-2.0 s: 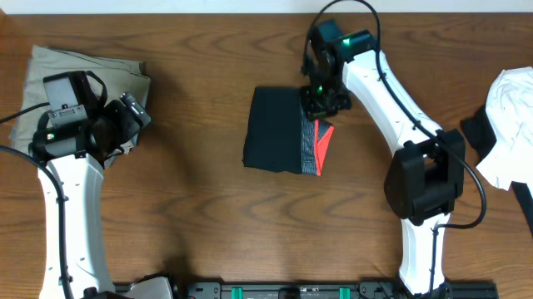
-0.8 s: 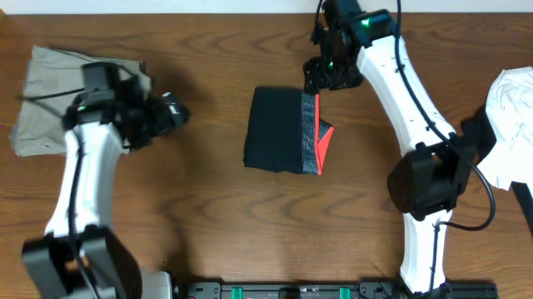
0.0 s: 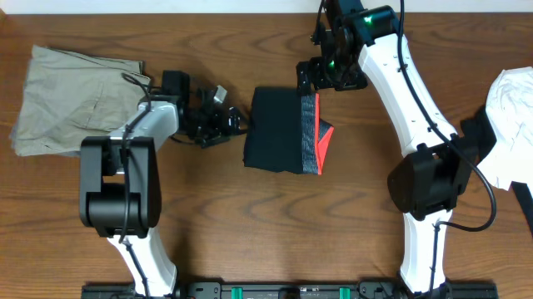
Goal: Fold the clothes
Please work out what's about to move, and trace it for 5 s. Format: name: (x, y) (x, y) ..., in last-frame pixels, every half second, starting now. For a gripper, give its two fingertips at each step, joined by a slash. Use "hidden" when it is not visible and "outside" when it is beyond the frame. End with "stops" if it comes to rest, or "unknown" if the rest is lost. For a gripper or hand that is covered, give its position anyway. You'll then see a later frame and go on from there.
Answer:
black boxer briefs with red-trimmed waistband: (285, 130) (285, 130) (288, 132) (285, 125) (244, 96) (211, 87) (176, 82) (154, 78) (138, 76) (122, 62) (104, 77)
robot's left gripper: (230, 138)/(253, 129) (256, 133)/(278, 128) (266, 133)/(273, 131) (269, 127)/(269, 127) (221, 94)/(222, 94) (188, 94)/(189, 94) (154, 76)/(155, 76) (142, 75)/(143, 75) (121, 69)/(123, 69) (110, 58)/(111, 57) (84, 66)/(85, 65)
robot's right gripper: (299, 91)/(337, 88) (300, 93)/(338, 89) (300, 93)/(338, 90) (301, 96)/(339, 93) (303, 100)/(341, 96) (303, 100)/(341, 97) (304, 100)/(342, 97) (304, 101)/(342, 97) (304, 101)/(343, 98) stops

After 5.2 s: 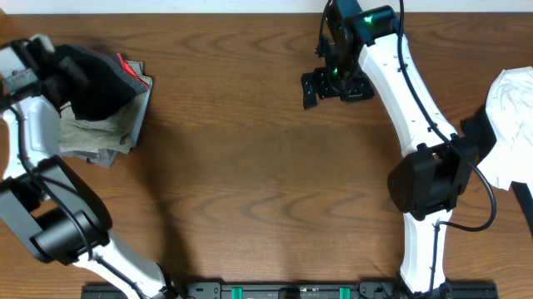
black boxer briefs with red-trimmed waistband: (97, 81) (86, 92) (86, 93) (86, 93) (86, 93) (87, 93) stops
robot's left gripper: (77, 77)/(78, 76) (63, 121)/(66, 109) (57, 123)/(60, 111) (42, 122)/(44, 115) (78, 121)/(78, 120) (84, 128)/(85, 128) (119, 115)/(119, 114) (124, 101)/(125, 100) (69, 111)/(83, 81) (58, 132)/(67, 104) (49, 123)/(56, 94)

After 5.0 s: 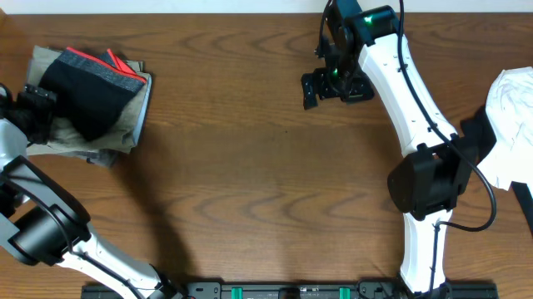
black boxer briefs with red-trimmed waistband: (90, 92) (90, 92) (89, 93) (85, 98) stops
robot's left gripper: (50, 123)/(57, 94) (55, 119)/(59, 100) (56, 110)/(57, 108) (51, 116)/(51, 115) (36, 143)/(45, 113) (39, 131)/(47, 113) (80, 144)/(87, 132) (93, 124)/(98, 112) (111, 107)/(114, 95) (108, 95)/(110, 83) (99, 91)/(99, 91)

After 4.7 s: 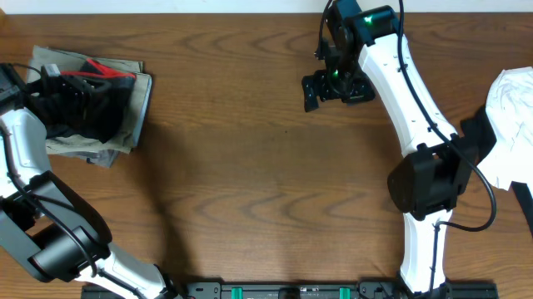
robot's left gripper: (108, 96)/(110, 84) (94, 100)/(94, 99) (94, 112)/(95, 111) (59, 80)/(60, 80) (63, 111)/(64, 110) (45, 91)/(46, 90) (110, 105)/(112, 104) (66, 87)/(98, 64) (74, 95)/(114, 75) (116, 123)/(165, 118) (133, 150)/(177, 146)
robot's right gripper: (307, 108)/(346, 104) (307, 107)/(345, 103) (307, 109)/(346, 104) (307, 109)/(346, 104) (309, 113)/(348, 108) (308, 109)/(347, 105) (308, 110)/(347, 105) (307, 103)/(344, 99) (341, 80)/(391, 76) (367, 110)/(425, 109) (371, 125)/(428, 130)

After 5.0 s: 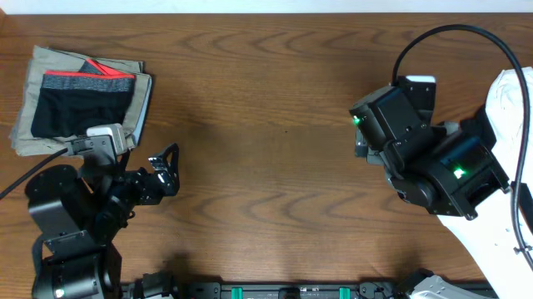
robot's right gripper: (371, 123)/(428, 128) (367, 110)/(425, 112) (367, 110)/(425, 112) (367, 110)/(425, 112) (367, 100)/(424, 102) (369, 100)/(419, 92) (373, 151)/(419, 141) (371, 165)/(417, 153) (380, 170)/(426, 161) (390, 167)/(437, 163) (390, 167)/(438, 163)

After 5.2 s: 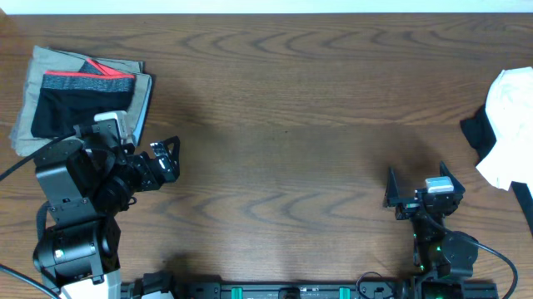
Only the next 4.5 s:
robot's left gripper: (137, 147)/(179, 140) (138, 148)/(179, 141) (145, 146)/(189, 144) (154, 142)/(197, 145) (147, 156)/(190, 158) (145, 158)/(191, 161) (138, 171)/(180, 165) stops

